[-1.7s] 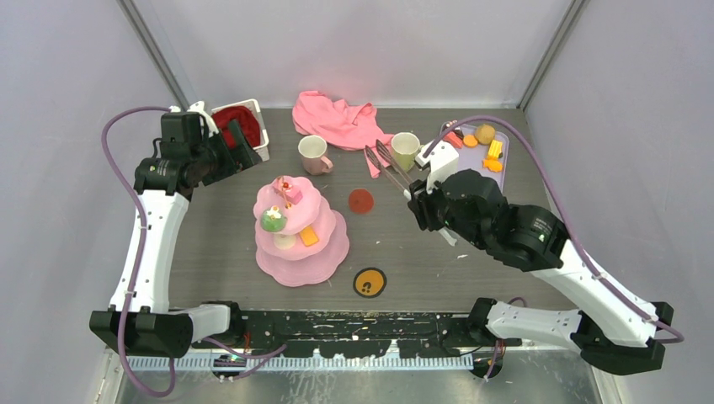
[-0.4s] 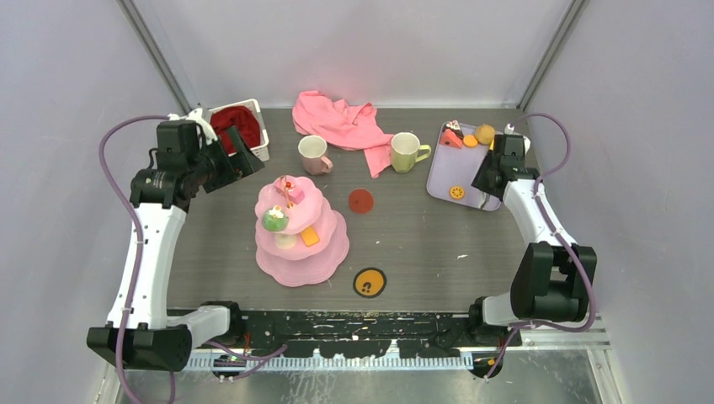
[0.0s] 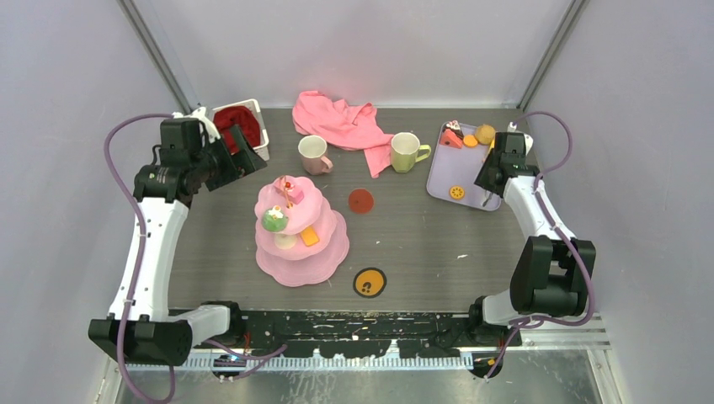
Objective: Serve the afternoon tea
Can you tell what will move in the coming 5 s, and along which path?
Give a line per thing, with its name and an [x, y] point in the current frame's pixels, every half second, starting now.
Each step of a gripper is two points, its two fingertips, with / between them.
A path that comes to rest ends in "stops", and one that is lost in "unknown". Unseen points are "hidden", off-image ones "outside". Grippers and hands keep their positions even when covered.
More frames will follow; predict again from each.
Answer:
metal tongs with white handle: [491, 182] [483, 180] [477, 179] [477, 185] [475, 188] [475, 186] [476, 183] [465, 184] [448, 187] [415, 199] [375, 214]
orange fish-shaped pastry: hidden [477, 157] [477, 157] [478, 158] [477, 158] [477, 158] [477, 157] [452, 155] [417, 151] [371, 169] [319, 198]
robot's right gripper: [483, 183]/[495, 188] [479, 182]/[491, 187] [471, 178]/[483, 184] [470, 189]/[484, 195] [462, 191]/[474, 194] [464, 185]/[476, 188] [472, 185]/[484, 189] [474, 191]/[486, 194] [454, 195]/[465, 196] [420, 198]/[427, 194] [382, 223]/[388, 217]

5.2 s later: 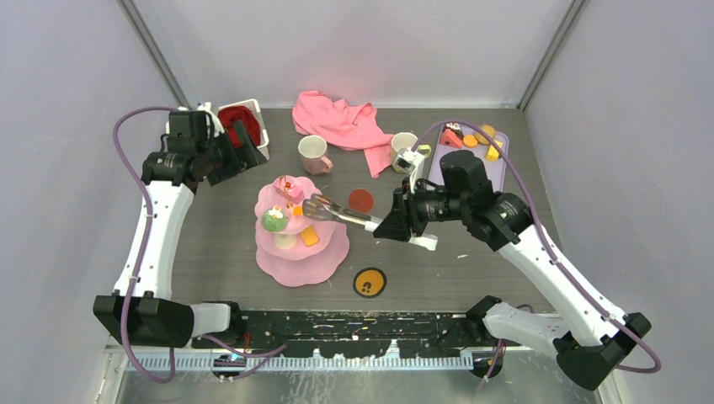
metal tongs with white handle: [364, 222] [358, 223] [361, 221] [403, 201] [445, 182] [472, 182] [483, 183] [487, 178] [488, 173] [491, 169] [487, 174]
robot's right gripper: [375, 232]/[380, 224] [369, 235]/[374, 228] [364, 235]/[371, 225] [375, 218]/[384, 208] [435, 174]/[447, 171] [469, 193]/[479, 196] [477, 191]/[489, 195] [478, 184]/[492, 189] [476, 175]/[491, 180] [480, 172]/[491, 175] [482, 176]/[493, 180]

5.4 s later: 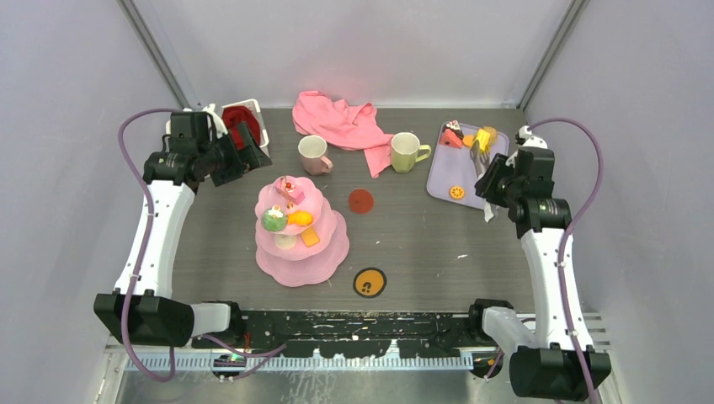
metal tongs with white handle: [484, 179] [425, 201] [395, 222] [373, 239] [361, 241] [358, 240] [385, 231] [450, 193] [461, 165] [458, 157] [456, 154]
yellow cake piece: [483, 138] [389, 158] [355, 188] [337, 212] hidden hidden hidden hidden hidden hidden hidden
robot's right gripper: [477, 185]/[488, 189] [424, 202]/[434, 200] [388, 245]/[397, 240] [369, 246]/[378, 239] [356, 246]/[364, 239] [353, 246]/[365, 237] [381, 239]/[390, 233] [448, 195]/[459, 196] [456, 169]/[465, 171] [448, 151]/[458, 153] [448, 154]/[458, 156]

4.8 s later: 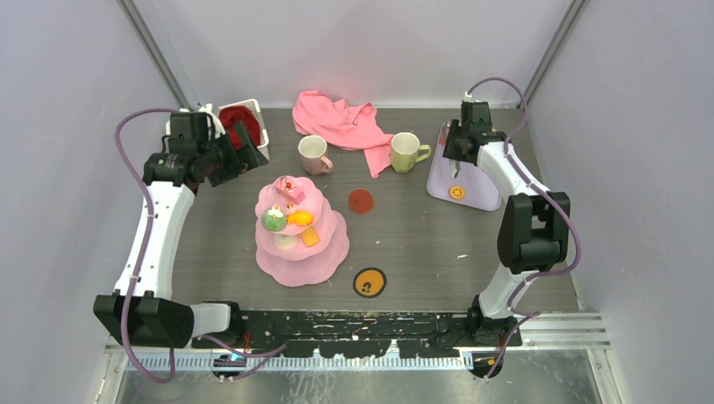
robot's right gripper: [448, 154]/[458, 156] [449, 156]/[459, 157] [451, 155]/[460, 157] [450, 156]/[459, 158] [447, 156]/[456, 156] [448, 157]/[457, 157] [448, 158]/[457, 158] [450, 160]/[459, 161] [451, 160]/[460, 160] [447, 164]/[461, 165] [445, 170]/[460, 170]

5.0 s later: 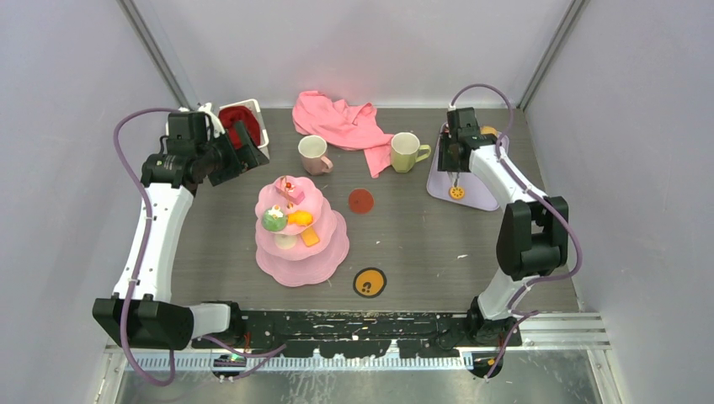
metal tongs with white handle: [454, 160] [465, 159] [474, 158] [456, 153] [465, 164] [468, 169] [466, 168] [464, 167] [461, 172] [429, 197] [398, 255]
coral red cake slice: hidden [457, 140] [459, 143] hidden hidden hidden hidden hidden [457, 137] [406, 162] [356, 233]
robot's right gripper: [445, 169]/[459, 169] [452, 165]/[466, 166] [467, 161]/[480, 163] [447, 157]/[459, 159] [453, 170]/[466, 171] [457, 174]/[473, 176] [454, 183]/[470, 185] [459, 172]/[462, 172] [462, 168]/[470, 170] [422, 205]/[430, 204] [404, 265]/[411, 261]

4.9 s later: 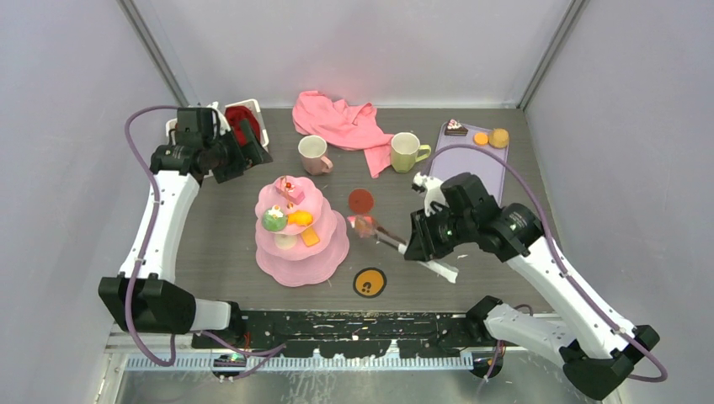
metal tongs with white handle: [403, 249] [377, 283] [355, 280] [337, 275] [325, 270] [320, 269] [323, 276] [327, 283] [329, 286] [333, 287] [349, 285]
coral red cake slice: [360, 224] [333, 270] hidden hidden hidden hidden hidden [280, 258] stops
robot's right gripper: [406, 255]/[413, 252] [383, 289]/[388, 284] [356, 284]/[361, 279] [339, 279]/[345, 276] [322, 275]/[328, 272] [318, 271]/[327, 267] [319, 274]/[331, 268] [330, 281]/[342, 272] [336, 292]/[349, 281] [346, 288]/[346, 288] [366, 285]/[366, 285]

